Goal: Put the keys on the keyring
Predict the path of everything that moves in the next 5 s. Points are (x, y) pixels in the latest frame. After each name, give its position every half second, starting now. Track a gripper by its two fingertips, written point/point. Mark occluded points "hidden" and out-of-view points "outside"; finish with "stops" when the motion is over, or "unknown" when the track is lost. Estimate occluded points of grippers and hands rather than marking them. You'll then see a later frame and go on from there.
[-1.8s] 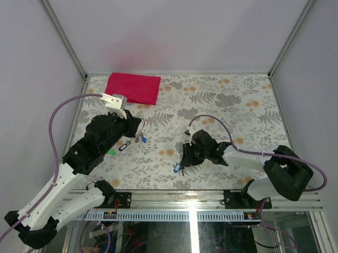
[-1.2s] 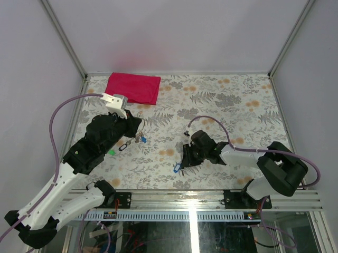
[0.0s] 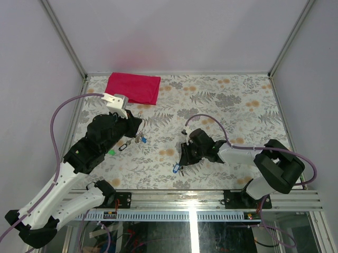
large metal keyring with keys: (139, 130) (139, 130) (140, 130) (140, 130) (142, 131) (149, 132) (158, 135) (163, 139) (162, 134) (164, 135) (164, 138)
key with blue tag: (177, 169) (177, 169) (177, 169) (176, 169) (179, 159) (183, 145) (182, 136) (175, 133) (172, 132) stops
robot's left gripper: (139, 118)/(141, 119) (139, 118)/(141, 119) (140, 118)/(141, 119) (140, 118)/(141, 119) (139, 119)/(141, 119) (147, 121)/(148, 121) (161, 122)/(161, 122) (169, 125)/(170, 126) stops
robot's right gripper: (180, 164)/(183, 163) (179, 164)/(181, 163) (178, 165)/(181, 164) (180, 165)/(180, 165) (180, 155)/(180, 155) (186, 141)/(186, 141) (185, 128)/(185, 128) (177, 129)/(177, 129) (174, 129)/(174, 129) (173, 125)/(173, 125) (171, 126)/(171, 126)

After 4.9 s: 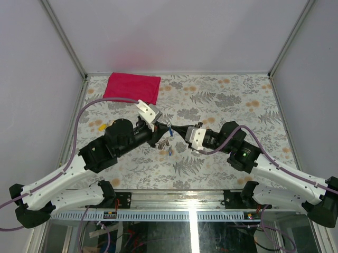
large metal keyring with keys: (164, 138) (164, 137) (163, 136) (165, 137) (166, 140) (167, 144) (166, 148) (165, 146) stops
key with blue tag: (171, 130) (171, 129) (171, 129) (173, 129) (174, 130) (174, 134) (173, 141) (171, 139) (170, 137) stops
robot's left gripper: (168, 126)/(169, 127) (168, 126)/(169, 127) (169, 127)/(170, 128) (170, 129)/(171, 130) (171, 131)/(172, 132) (171, 137)/(172, 138) (172, 144)/(172, 145) (168, 140)/(169, 140) (168, 134)/(169, 135) stops
robot's right gripper: (171, 126)/(171, 126) (171, 126)/(171, 126) (173, 124)/(173, 124) (174, 122)/(174, 122) (174, 121)/(175, 121) (176, 128)/(179, 120) (188, 141)/(192, 131) (179, 153)/(183, 145) (171, 144)/(175, 140) (168, 141)/(170, 139) (166, 141)/(167, 140)

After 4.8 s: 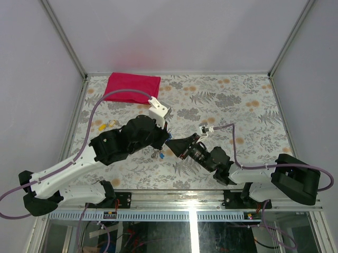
large metal keyring with keys: (163, 144) (164, 144) (164, 145) (165, 146) (167, 145) (169, 144) (167, 141) (167, 142) (171, 145) (175, 146) (178, 140)
key with blue tag: (169, 137) (169, 137) (170, 136) (169, 147) (169, 153) (169, 152) (171, 150) (170, 150) (174, 154) (178, 157) (182, 151)
robot's left gripper: (168, 134)/(169, 135) (168, 134)/(169, 134) (169, 133)/(170, 134) (167, 132)/(171, 134) (163, 130)/(173, 136) (164, 137)/(169, 140) (165, 137)/(166, 138) (163, 138)/(164, 138) (167, 142)/(168, 142) (171, 144)/(172, 145) (161, 135)/(169, 143)
robot's right gripper: (166, 141)/(167, 140) (165, 141)/(168, 139) (166, 140)/(166, 140) (168, 140)/(168, 140) (170, 140)/(170, 140) (173, 139)/(173, 139) (177, 140)/(180, 138) (191, 146)/(196, 140) (184, 141)/(191, 129) (176, 137)/(177, 133) (183, 125)/(183, 125)

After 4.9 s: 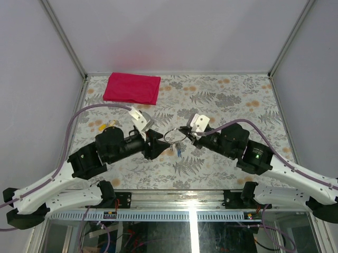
large metal keyring with keys: (175, 140) (189, 141) (190, 142) (186, 142) stops
key with blue tag: (179, 151) (192, 151) (193, 150) (190, 151) stops
robot's left gripper: (164, 136)/(170, 144) (164, 133)/(171, 145) (175, 139)/(180, 152) (177, 142)/(180, 151) (180, 146)/(181, 149) (178, 146)/(179, 149) (179, 148)/(180, 153) (179, 147)/(180, 154) (179, 149)/(180, 151) (178, 145)/(180, 154) (179, 147)/(181, 151)
robot's right gripper: (180, 128)/(180, 128) (196, 129)/(196, 129) (194, 132)/(194, 132) (189, 130)/(189, 130) stops

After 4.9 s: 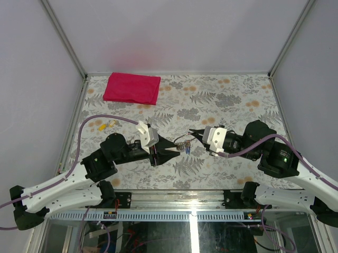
large metal keyring with keys: (185, 142) (185, 142) (185, 142) (185, 142) (185, 142) (186, 142) (186, 147) (186, 150) (187, 148) (187, 131) (189, 127)
key with blue tag: (187, 149) (187, 150) (188, 150) (188, 150) (188, 150) (189, 150) (190, 154) (190, 157) (190, 156) (189, 145) (191, 142)
robot's left gripper: (179, 146)/(181, 153) (179, 147)/(180, 150) (177, 147)/(178, 150) (177, 143)/(180, 153) (181, 147)/(182, 150) (180, 148)/(181, 151) (177, 153)/(178, 156) (178, 154)/(179, 159) (176, 150)/(179, 157) (167, 133)/(172, 138) (171, 126)/(175, 130)
robot's right gripper: (189, 130)/(189, 130) (189, 131)/(189, 131) (189, 131)/(189, 131) (189, 131)/(189, 131) (189, 131)/(189, 131) (190, 131)/(190, 131) (190, 137)/(190, 137) (189, 141)/(189, 141) (191, 139)/(191, 139) (192, 119)/(192, 119) (196, 118)/(196, 118)

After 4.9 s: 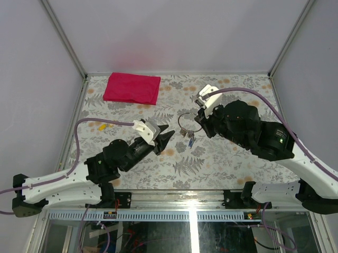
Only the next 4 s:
large metal keyring with keys: (189, 126) (190, 128) (191, 130) (192, 148) (194, 156) (191, 158) (194, 151) stops
key with blue tag: (191, 142) (192, 143) (192, 144) (193, 159) hidden (188, 171) (195, 164) stops
robot's left gripper: (170, 126)/(175, 131) (173, 127)/(178, 131) (171, 128)/(178, 135) (157, 131)/(171, 142) (141, 126)/(159, 132) (137, 131)/(155, 136) (131, 138)/(150, 140) (124, 142)/(143, 139) (116, 138)/(136, 137)
robot's right gripper: (196, 117)/(196, 117) (197, 118)/(197, 118) (197, 122)/(197, 122) (197, 149)/(198, 149) (191, 154)/(192, 153) (193, 153)/(194, 152) (198, 140)/(208, 138) (205, 141)/(221, 139) (218, 142)/(235, 139)

